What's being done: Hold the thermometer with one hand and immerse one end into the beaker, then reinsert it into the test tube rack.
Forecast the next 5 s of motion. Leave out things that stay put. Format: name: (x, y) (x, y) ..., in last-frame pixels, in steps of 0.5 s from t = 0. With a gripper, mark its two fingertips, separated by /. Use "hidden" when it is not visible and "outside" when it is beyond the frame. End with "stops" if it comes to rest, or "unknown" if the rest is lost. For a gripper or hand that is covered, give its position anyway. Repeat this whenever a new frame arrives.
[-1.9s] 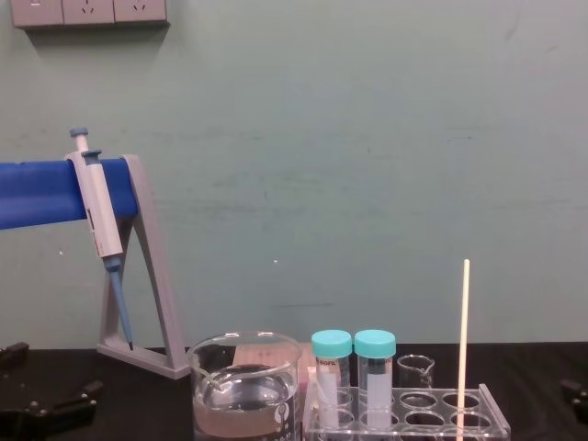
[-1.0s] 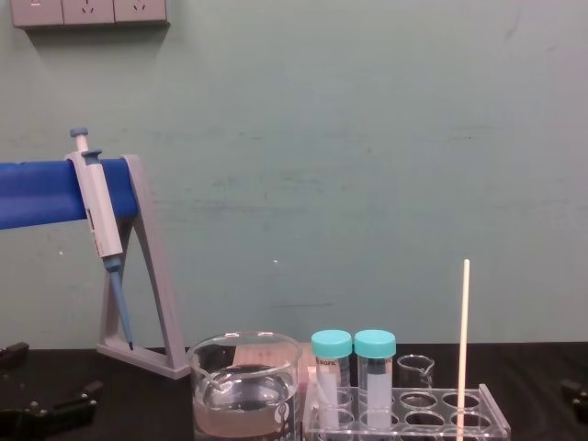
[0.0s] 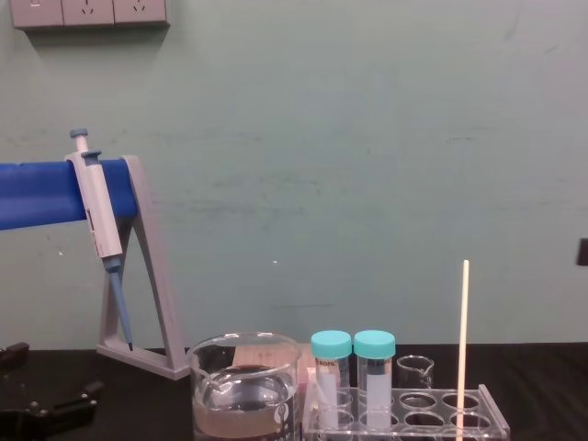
thin wooden stick (thermometer): (462, 372) (462, 372) (462, 372) (462, 372) (462, 372) (459, 372) (453, 370) (456, 359) (468, 318) (440, 217) (396, 137)
right gripper: (580, 252)/(586, 257) (490, 266)/(555, 314) (440, 287)/(507, 325) (422, 296)/(490, 330) (421, 301)/(480, 328) (434, 305)/(468, 320) (447, 306)/(458, 310) (456, 295)/(464, 298) (469, 254)/(476, 256) (441, 153)/(447, 154) (396, 72)/(401, 74)

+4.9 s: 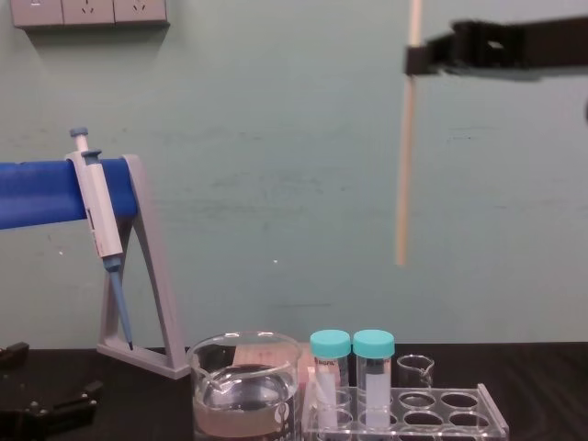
thin wooden stick (thermometer): (409, 126) (346, 181) (284, 237) (236, 285) (246, 301) stops
right gripper: (409, 61)/(414, 62) (344, 119)/(348, 120) (278, 177)/(282, 177) (228, 227)/(232, 226) (238, 241)/(242, 239) stops

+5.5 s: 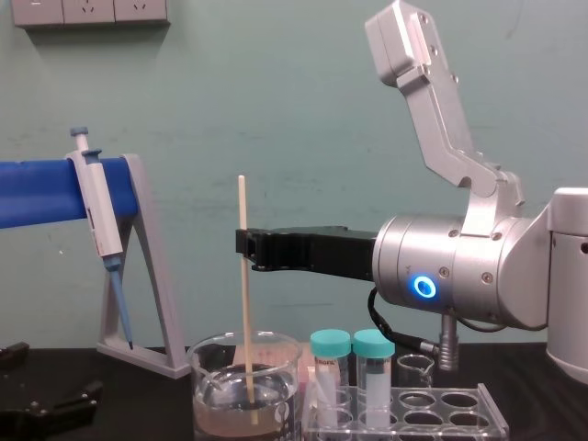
thin wooden stick (thermometer): (246, 301) (246, 301) (246, 301) (246, 301) (247, 301) (259, 247) (320, 149) (418, 139) (484, 207) (478, 257) (463, 264)
right gripper: (240, 242)/(243, 240) (240, 242)/(243, 240) (240, 242)/(243, 240) (240, 242)/(243, 240) (240, 241)/(244, 239) (255, 190)/(259, 190) (322, 94)/(327, 96) (422, 82)/(428, 85) (487, 148)/(492, 149) (477, 198)/(483, 198) (463, 205)/(468, 205)

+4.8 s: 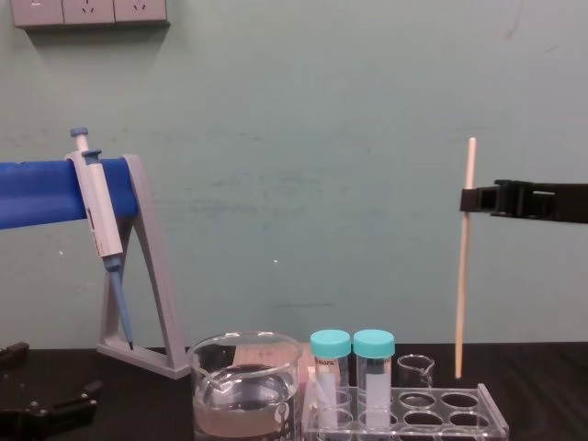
thin wooden stick (thermometer): (464, 259) (461, 273) (459, 287) (458, 304) (457, 318) (461, 333) (465, 346) (469, 355) (464, 360) (458, 366) (452, 371)
right gripper: (464, 200)/(469, 200) (461, 215)/(466, 215) (457, 230)/(463, 230) (456, 249)/(461, 248) (455, 265)/(461, 263) (460, 279)/(465, 278) (463, 293)/(468, 291) (466, 302)/(471, 300) (488, 310)/(493, 306) (509, 317)/(514, 313) (531, 324)/(536, 320)

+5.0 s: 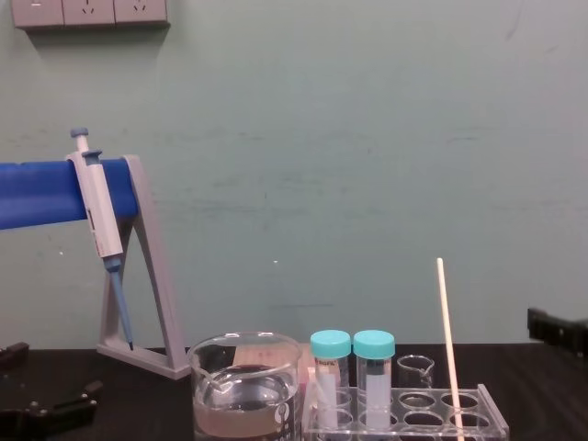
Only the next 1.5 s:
right gripper: (531, 324)/(536, 320) (529, 373)/(534, 366) (528, 368)/(533, 361) (528, 367)/(533, 360)

